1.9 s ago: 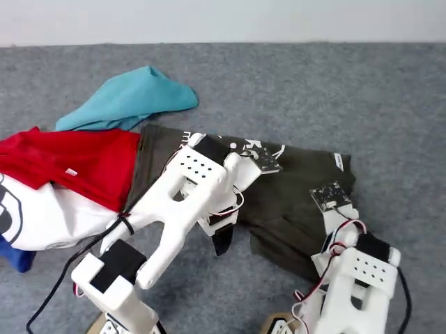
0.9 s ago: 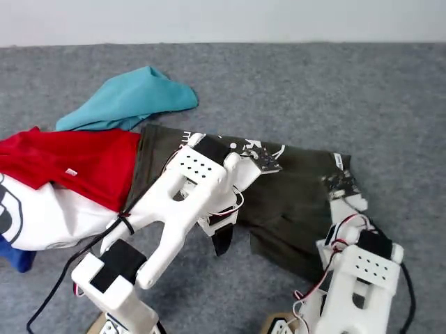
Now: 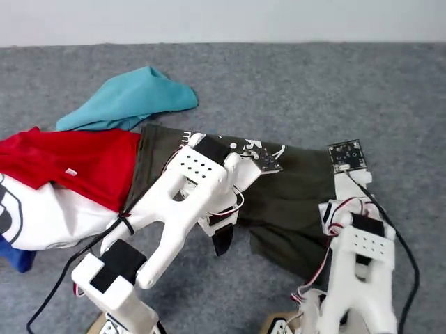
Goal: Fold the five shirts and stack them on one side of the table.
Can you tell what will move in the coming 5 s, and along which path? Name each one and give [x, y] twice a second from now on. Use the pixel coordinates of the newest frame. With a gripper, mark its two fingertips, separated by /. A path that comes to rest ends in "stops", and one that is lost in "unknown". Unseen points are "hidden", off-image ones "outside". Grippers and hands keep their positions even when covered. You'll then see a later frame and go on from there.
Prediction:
left gripper: [220, 255]/[224, 205] [216, 262]/[220, 210] [216, 263]/[221, 212] [248, 262]/[252, 216] [255, 248]/[258, 218] [262, 239]/[264, 223] [265, 235]/[266, 227] [264, 228]/[266, 222] [261, 211]/[262, 205] [260, 198]/[261, 191] [253, 199]/[255, 183]
right gripper: [333, 218]/[339, 217] [329, 216]/[337, 216] [329, 209]/[343, 207] [351, 217]/[367, 219] [372, 226]/[388, 229] [385, 231]/[401, 235] [385, 231]/[401, 235] [385, 231]/[401, 235] [379, 236]/[395, 240] [365, 245]/[381, 249] [346, 256]/[362, 258]

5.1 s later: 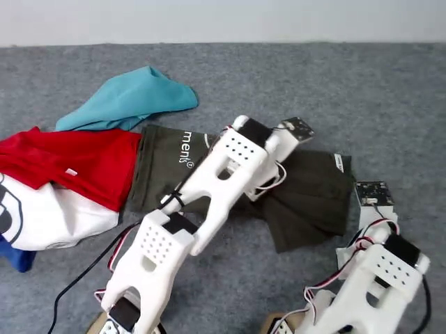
left gripper: [249, 202]/[252, 181] [212, 157]/[206, 139] [131, 148]/[111, 142] [130, 153]/[110, 146] [130, 153]/[110, 146] [131, 156]/[111, 150] [131, 157]/[111, 151] [131, 157]/[111, 151] [133, 159]/[114, 153] [144, 168]/[124, 162] [155, 181]/[134, 173]
right gripper: [345, 256]/[361, 258] [333, 250]/[349, 249] [287, 235]/[305, 221] [270, 250]/[290, 231] [272, 250]/[291, 235] [277, 252]/[286, 245] [293, 239]/[298, 234] [307, 208]/[312, 203] [315, 184]/[321, 179] [319, 185]/[327, 179] [326, 188]/[337, 181]

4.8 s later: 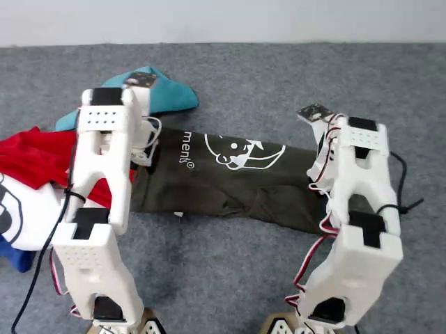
dark olive printed shirt: [242, 181] [242, 181] [242, 181] [242, 181] [242, 181] [242, 181] [243, 181] [244, 181] [249, 179] [272, 181] [290, 182]
left gripper: [151, 174]/[130, 167] [161, 191]/[140, 182] [166, 202]/[145, 191] [153, 193]/[131, 183] [147, 191]/[125, 181] [143, 192]/[123, 182] [142, 189]/[128, 182] [143, 181]/[137, 178] [156, 162]/[150, 159] [216, 170]/[211, 166] [281, 179]/[277, 174]
right gripper: [322, 185]/[331, 179] [333, 192]/[345, 185] [337, 198]/[350, 190] [337, 197]/[350, 190] [337, 202]/[350, 192] [336, 208]/[349, 196] [336, 210]/[348, 197] [336, 210]/[348, 197] [336, 210]/[348, 197] [365, 212]/[381, 200] [405, 221]/[420, 213]

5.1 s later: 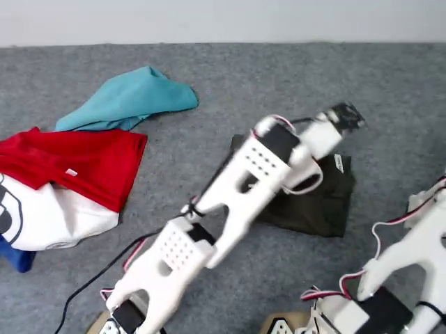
dark olive printed shirt: [293, 182] [295, 185] [298, 187] stops
left gripper: [293, 181]/[290, 176] [308, 192]/[305, 186] [323, 202]/[320, 197] [337, 213]/[334, 207] [339, 224]/[333, 202] [370, 154]/[339, 139] [343, 160]/[326, 143] [293, 165]/[278, 151] [252, 170]/[240, 157] stops
right gripper: [413, 223]/[428, 216] [412, 224]/[427, 217] [412, 225]/[427, 218] [411, 225]/[427, 219] [417, 230]/[432, 224] [417, 230]/[432, 224] [429, 232]/[443, 228] [348, 191]/[363, 186] [286, 163]/[303, 158] [304, 186]/[321, 180] [322, 210]/[338, 203]

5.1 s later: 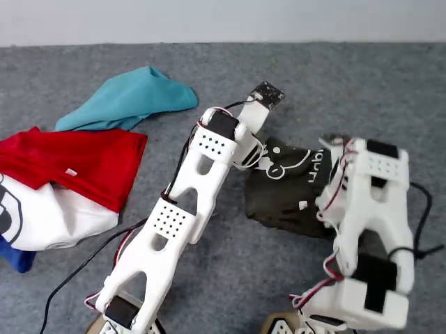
left gripper: [251, 169]/[239, 157] [254, 165]/[243, 153] [257, 161]/[246, 150] [257, 161]/[246, 150] [257, 161]/[246, 150] [257, 161]/[246, 150] [257, 161]/[246, 150] [257, 161]/[246, 150] [257, 164]/[247, 154] [257, 167]/[250, 160] [256, 170]/[252, 166]
right gripper: [326, 214]/[341, 207] [317, 198]/[333, 192] [310, 186]/[326, 181] [316, 190]/[328, 186] [321, 195]/[330, 192] [329, 195]/[335, 193] [340, 189]/[346, 188] [351, 183]/[357, 183] [363, 180]/[371, 181] [376, 179]/[387, 181] [388, 178]/[403, 181]

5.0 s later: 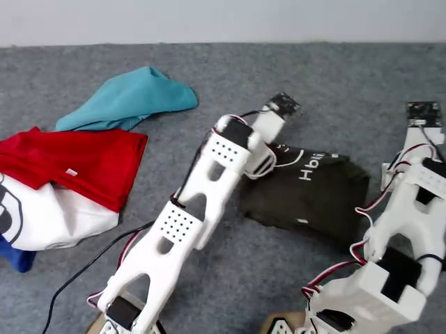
dark olive printed shirt: [305, 193] [301, 192] [300, 193] [297, 199] [294, 204] [294, 204] [294, 204] [295, 204] [293, 202] [292, 198] [294, 195]
left gripper: [256, 170]/[252, 166] [249, 163]/[245, 159] [268, 154]/[255, 144] [257, 196]/[248, 179] [245, 238]/[240, 214] [252, 188]/[239, 171] [237, 167]/[223, 153] [261, 165]/[247, 153] [256, 168]/[246, 159] [246, 164]/[237, 156] [234, 153]/[223, 144]
right gripper: [388, 178]/[403, 181] [377, 182]/[392, 184] [344, 188]/[358, 186] [338, 212]/[353, 210] [333, 237]/[348, 233] [348, 207]/[363, 207] [325, 191]/[337, 188] [330, 188]/[337, 186] [333, 180]/[339, 179] [332, 176]/[338, 174] [333, 172]/[339, 171]

